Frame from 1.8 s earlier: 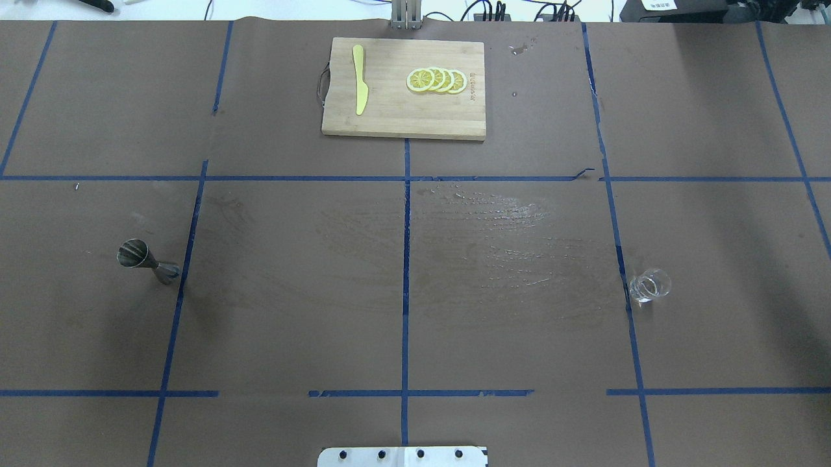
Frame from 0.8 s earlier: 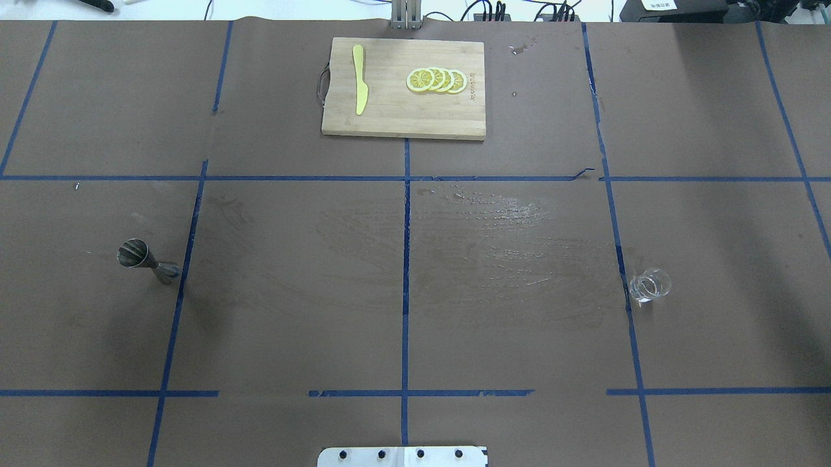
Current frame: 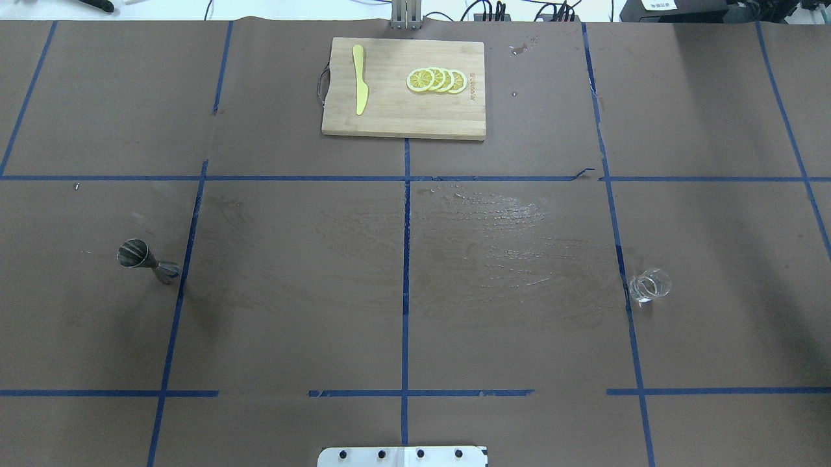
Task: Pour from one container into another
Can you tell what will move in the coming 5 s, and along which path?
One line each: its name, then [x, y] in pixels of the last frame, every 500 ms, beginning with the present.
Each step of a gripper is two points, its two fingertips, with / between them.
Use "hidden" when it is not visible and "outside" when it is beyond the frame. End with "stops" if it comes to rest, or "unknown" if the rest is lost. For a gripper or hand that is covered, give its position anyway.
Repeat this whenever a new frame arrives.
robot's left gripper: outside outside outside [79, 158]/[127, 167] [72, 153]/[121, 158] [88, 186]/[146, 189] [98, 222]/[154, 218] [96, 251]/[148, 244] [97, 264]/[149, 258] [102, 271]/[154, 267] [121, 275]/[172, 272]

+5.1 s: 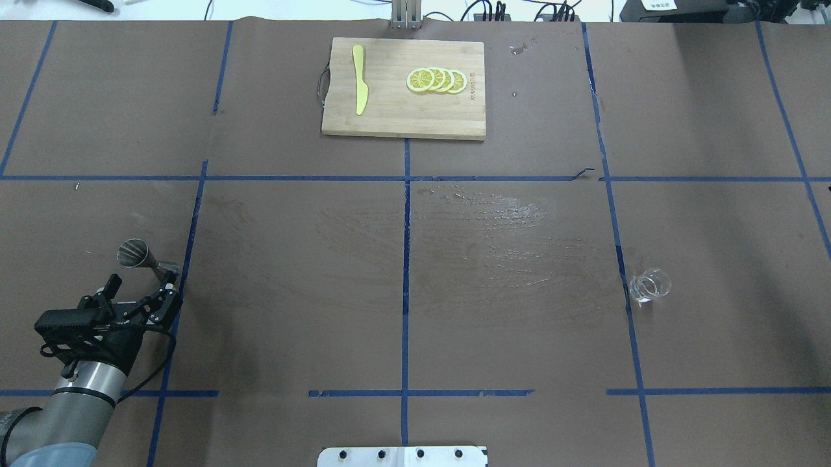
steel jigger: [148, 261] [148, 261] [148, 261] [148, 261] [144, 253] [142, 246] [170, 245] [220, 241] [239, 240] [251, 240] [253, 239]
robot's left gripper: [122, 276]/[173, 273] [121, 273]/[171, 272] [114, 263]/[162, 261] [127, 260]/[169, 258] [146, 250]/[160, 249] [149, 243]/[161, 243] [177, 239]/[189, 240] [226, 235]/[238, 237] [254, 236]/[265, 238] stops
robot's right gripper: outside outside outside outside outside outside [807, 196]/outside [698, 223]/[735, 211] [642, 248]/[681, 233] [618, 280]/[665, 269] [618, 304]/[667, 300]

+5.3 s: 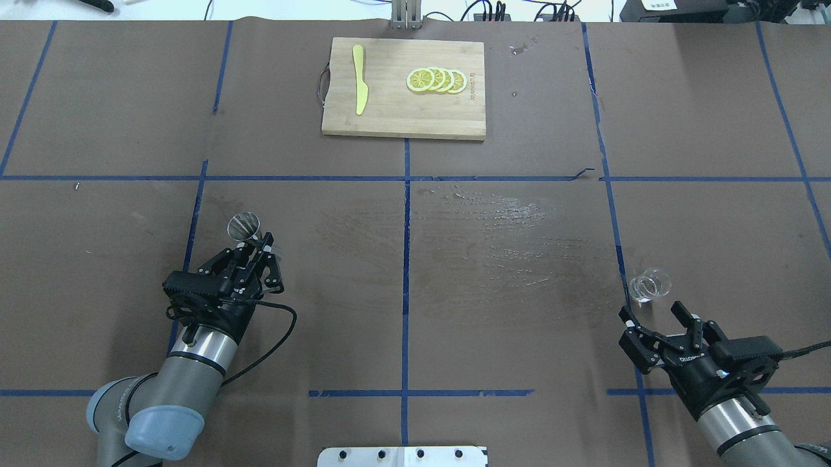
steel jigger: [255, 239] [258, 238] [258, 237] [258, 237] [258, 237] [258, 237] [258, 237] [258, 237] [260, 237] [280, 235] [321, 232]
small clear glass cup: [649, 287] [649, 287] [649, 287] [649, 287] [649, 287] [649, 287] [643, 286] [636, 279] [610, 260] [533, 247] [478, 238]
robot's left gripper: [261, 234]/[272, 235] [264, 233]/[275, 234] [265, 232]/[276, 234] [265, 232]/[277, 234] [265, 232]/[276, 234] [266, 232]/[277, 233] [265, 231]/[276, 233] [265, 231]/[277, 233] [266, 232]/[277, 234] [284, 231]/[296, 233] [324, 225]/[336, 228]
robot's right gripper: [627, 310]/[675, 306] [634, 311]/[682, 308] [629, 313]/[677, 309] [631, 308]/[679, 304] [617, 299]/[665, 295] [619, 289]/[666, 286] [617, 281]/[654, 279] [620, 272]/[647, 271] [594, 252]/[622, 249] [516, 238]/[545, 233] [457, 229]/[488, 223]

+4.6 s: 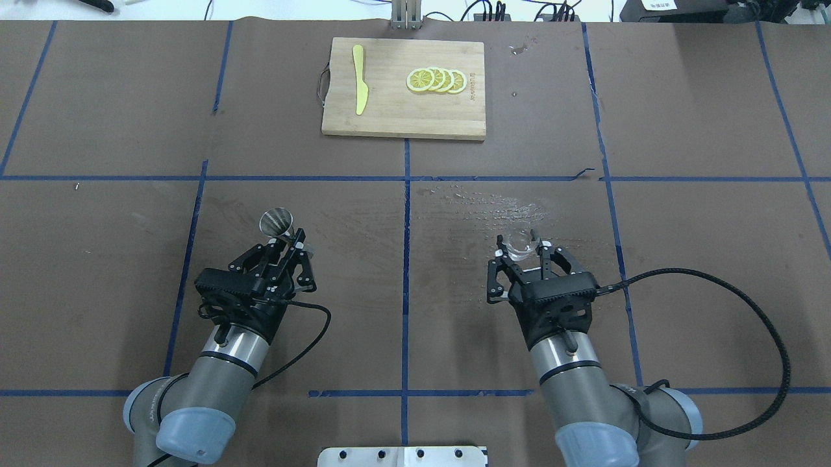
steel jigger: [284, 235] [328, 231] [356, 234] [380, 236] [395, 236] hidden hidden hidden hidden [404, 235] [404, 235]
small clear glass cup: [521, 245] [470, 237] [451, 234] [441, 224] [436, 212] [430, 202] [426, 197] [430, 200] [431, 201] [426, 198] [424, 193]
robot's left gripper: [291, 230]/[302, 232] [329, 225]/[341, 229] [353, 230]/[365, 234] [385, 232]/[396, 237] [393, 234]/[404, 239] [395, 236]/[406, 240] stops
robot's right gripper: [504, 237]/[533, 231] [452, 228]/[483, 222] [432, 230]/[464, 220] [421, 219]/[452, 206] [423, 211]/[453, 194] [422, 204]/[450, 186] [422, 204]/[447, 182] [428, 208]/[449, 184] [428, 208]/[447, 183] [428, 205]/[446, 178] [430, 198]/[446, 170]

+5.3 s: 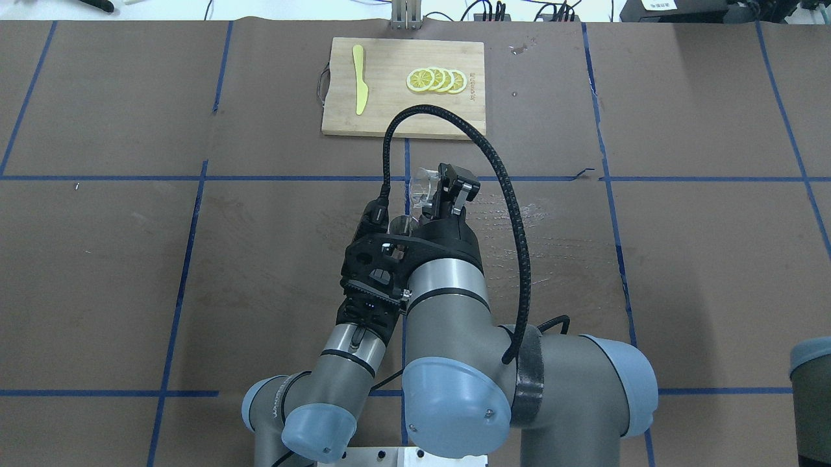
steel jigger: [404, 235] [404, 235] [404, 235] [404, 235] hidden [392, 233] [354, 228] [279, 226] [192, 228] [105, 230] [60, 234]
small clear glass cup: [425, 189] [421, 187] [420, 186] [419, 184] [423, 181] [456, 181] [520, 193] [556, 203] [574, 211] [592, 219] [599, 222]
robot's left gripper: [401, 235]/[412, 240] [401, 237]/[412, 241] [401, 237]/[413, 242] [401, 237]/[412, 242] [401, 237]/[412, 241] [396, 234]/[407, 238] [361, 221]/[373, 225] [290, 221]/[301, 224] [188, 221]/[198, 224] [89, 223]/[100, 226] [42, 232]/[53, 235]
robot's right gripper: [431, 195]/[445, 167] [429, 193]/[441, 163] [429, 191]/[439, 161] [429, 189]/[439, 159] [421, 189]/[443, 164] [438, 185]/[471, 170] [507, 197]/[542, 188] [557, 211]/[590, 205] [579, 220]/[611, 214] stops

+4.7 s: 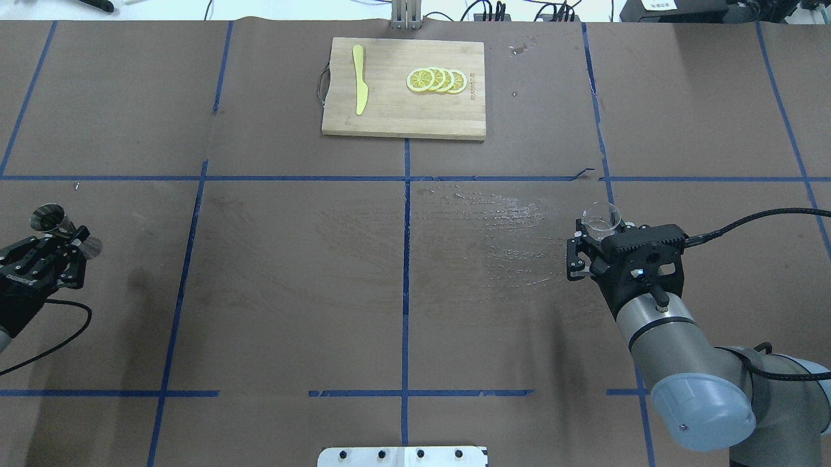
steel jigger: [68, 231] [55, 237] [54, 242] [74, 244] [84, 245] [89, 246] [91, 248] stops
small clear glass cup: [600, 222] [598, 222] [597, 222] [596, 222] [592, 221] [589, 220] [587, 219] stops
robot's left gripper: [60, 228]/[71, 231] [43, 234]/[54, 237] [66, 237]/[77, 241] [84, 238]/[94, 241] [96, 239]/[106, 242] [98, 241]/[108, 244] [101, 242]/[111, 246] stops
robot's right gripper: [580, 223]/[611, 217] [578, 223]/[608, 217] [577, 224]/[608, 218] [575, 224]/[606, 218] [572, 223]/[603, 217] [569, 222]/[600, 216] [567, 221]/[598, 216] stops

